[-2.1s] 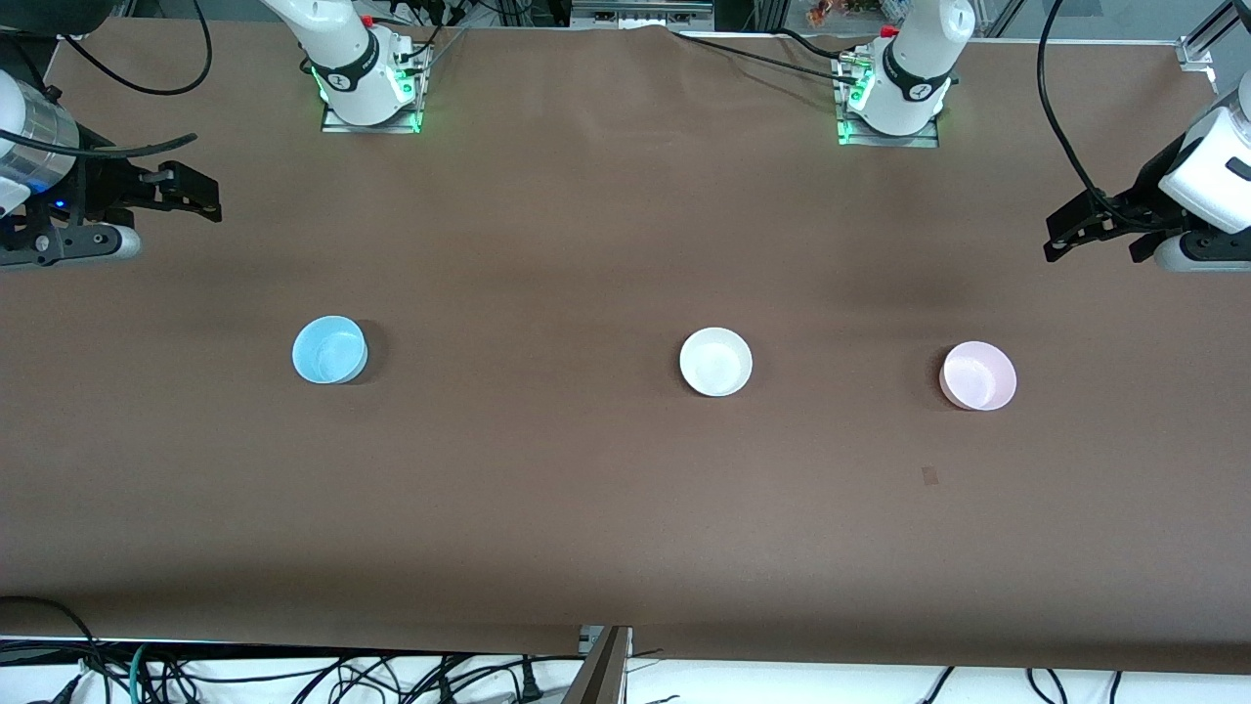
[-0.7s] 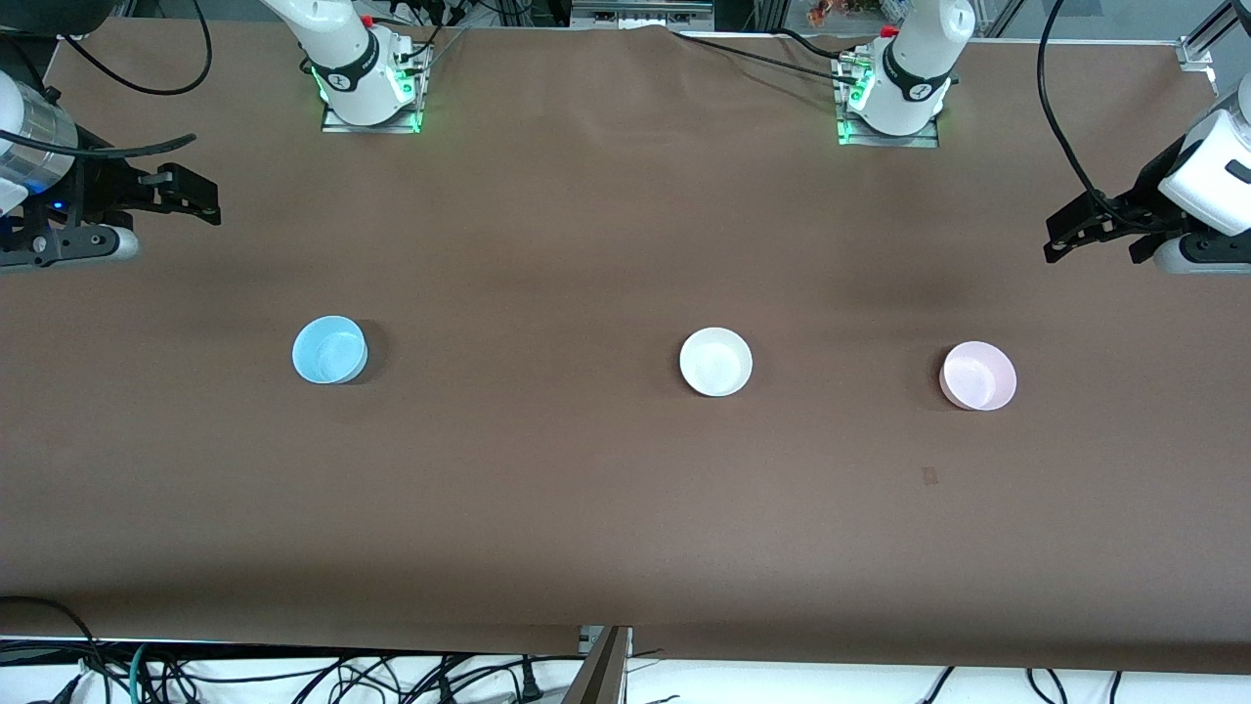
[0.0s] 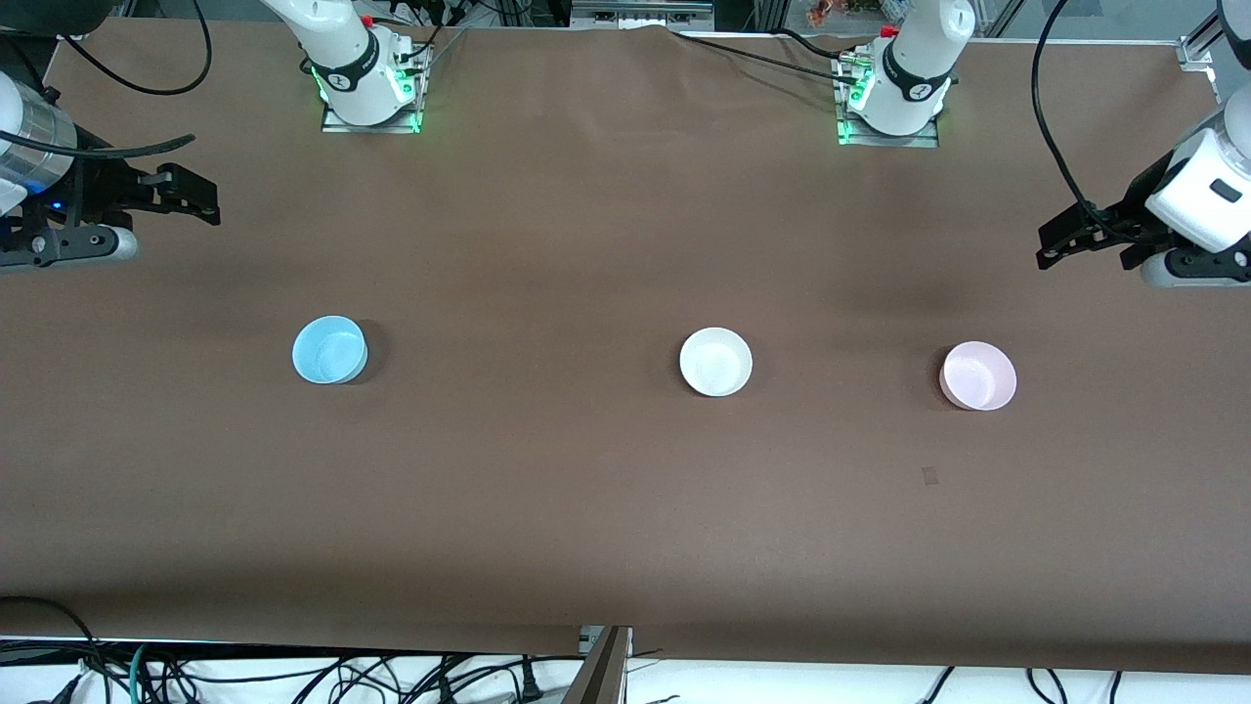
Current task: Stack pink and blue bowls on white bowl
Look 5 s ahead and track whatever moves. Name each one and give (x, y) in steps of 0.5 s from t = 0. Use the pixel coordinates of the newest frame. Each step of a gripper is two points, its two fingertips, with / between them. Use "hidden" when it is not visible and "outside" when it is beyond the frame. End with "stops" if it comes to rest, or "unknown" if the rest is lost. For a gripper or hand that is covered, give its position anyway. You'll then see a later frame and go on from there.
pink bowl: (977, 375) (977, 375) (977, 375) (977, 375) (977, 375) (976, 374) (972, 371) (956, 376) (854, 365) (764, 355) (733, 353)
robot's left gripper: (1041, 262)/(1117, 262) (1050, 297)/(1126, 307) (1057, 340)/(1123, 371) (1053, 362)/(1109, 396) (997, 374)/(1045, 404) (983, 377)/(1013, 396) (1000, 390)/(1002, 390) (1000, 394)/(1002, 394) (899, 378)/(901, 378) (785, 352)/(787, 352) (754, 354)/(755, 354)
robot's right gripper: (133, 225)/(213, 218) (133, 225)/(213, 218) (133, 225)/(213, 218) (137, 233)/(217, 226) (146, 240)/(224, 232) (149, 244)/(226, 236) (151, 247)/(229, 238) (152, 247)/(230, 239) (153, 248)/(230, 240) (153, 258)/(229, 251) (163, 301)/(233, 297)

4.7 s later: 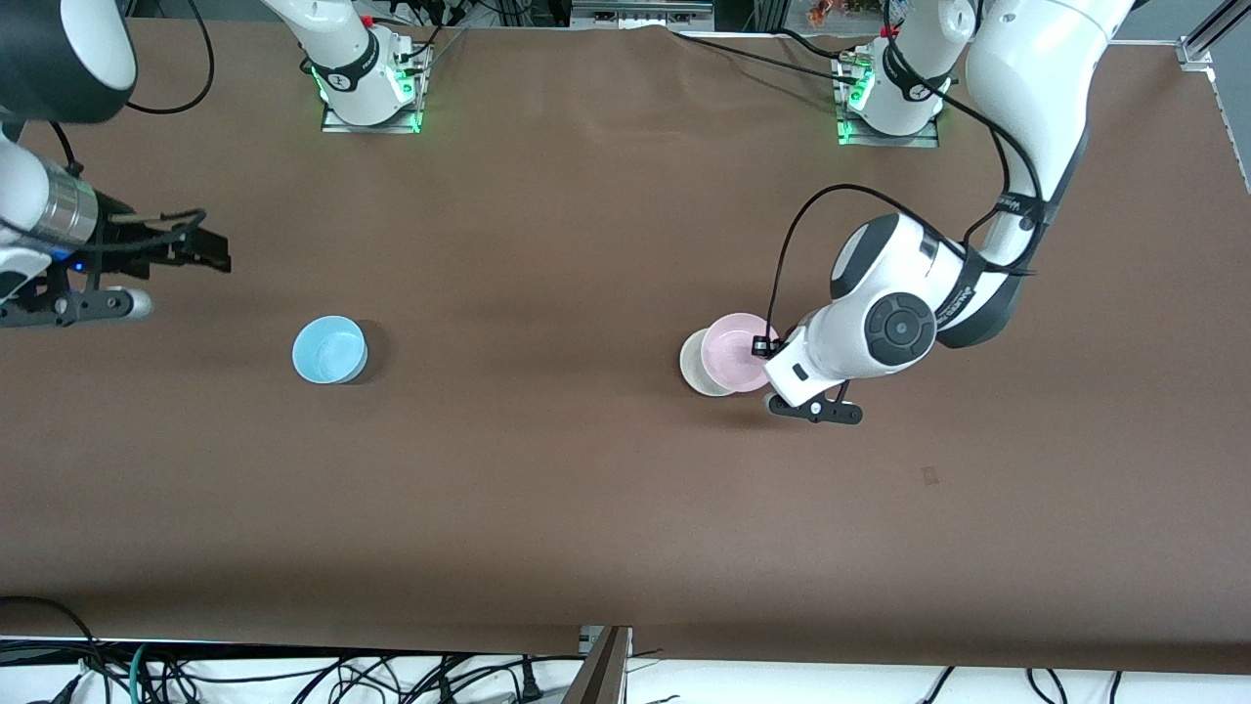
pink bowl: (739, 352) (730, 354) (721, 356) (712, 358) stops
robot's left gripper: (775, 354)/(777, 355) (747, 354)/(749, 355) (740, 361)/(742, 361) (745, 362)/(746, 362) (747, 363)/(748, 363) (745, 361)/(746, 361) (740, 361)/(742, 362) (731, 351)/(766, 358) (783, 318)/(845, 327) (936, 280)/(1009, 291) (1011, 270)/(1090, 275)
robot's right gripper: (150, 270)/(225, 264) (164, 307)/(233, 304) (200, 344)/(258, 344) (235, 357)/(287, 357) (246, 360)/(294, 359) (255, 358)/(301, 356) (266, 355)/(310, 351) (269, 358)/(311, 355) (281, 359)/(306, 357) (291, 359)/(298, 359) (297, 361)/(298, 361)

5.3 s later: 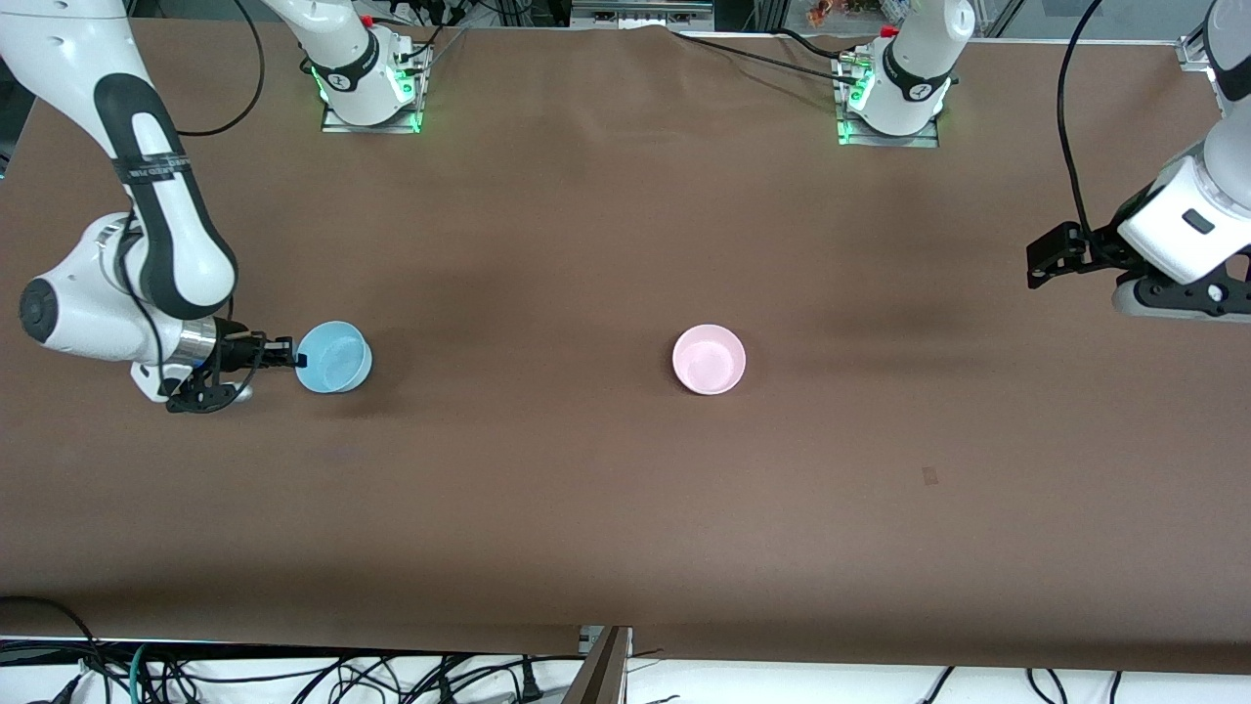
blue bowl: (332, 358) (373, 359) (483, 346) (590, 336) (678, 334) (700, 354) stops
robot's left gripper: (1033, 279)/(1114, 285) (1040, 251)/(1122, 256) stops
robot's right gripper: (299, 361)/(300, 361) (332, 368)/(333, 367) (447, 350)/(448, 350) (563, 330)/(564, 330) (642, 325)/(643, 325) (664, 345)/(665, 345) (669, 351)/(670, 352) stops

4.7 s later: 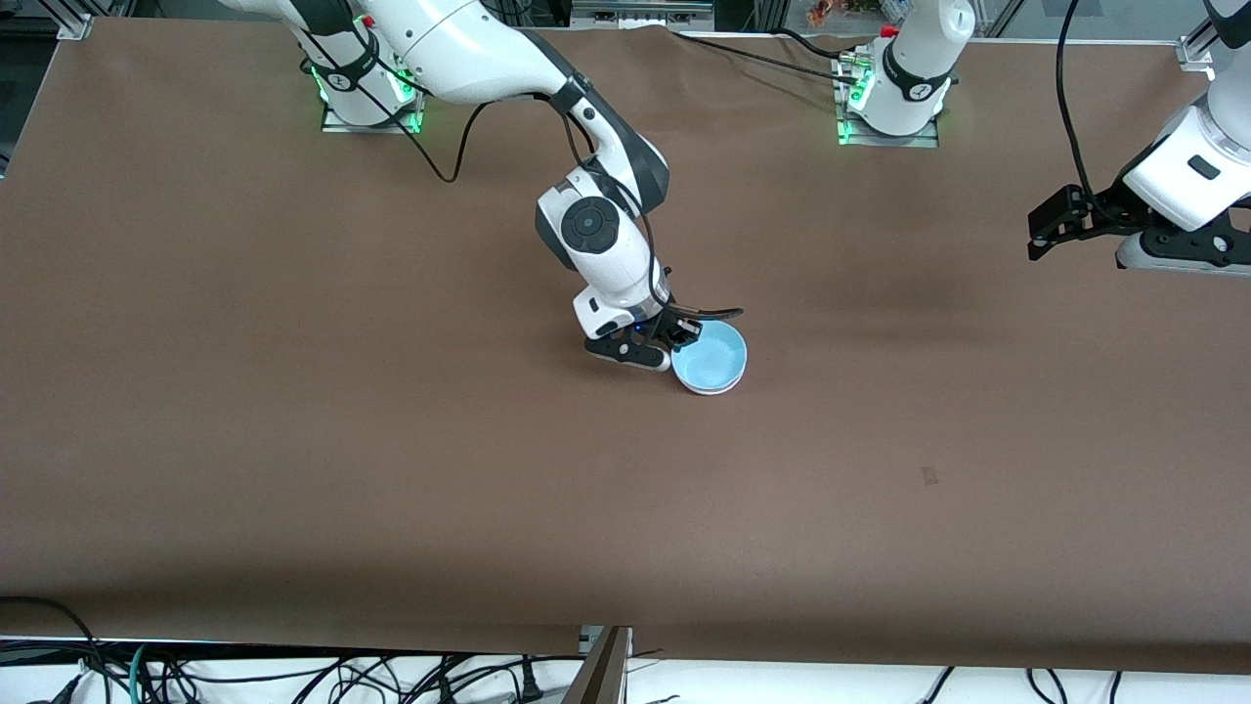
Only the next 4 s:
robot's right gripper: (675, 347)/(676, 347) (674, 348)/(675, 348) (670, 350)/(679, 352) (646, 346)/(694, 357) (549, 347)/(610, 347) (362, 332)/(430, 321) (211, 309)/(285, 292) (74, 249)/(154, 243) (66, 245)/(150, 241)

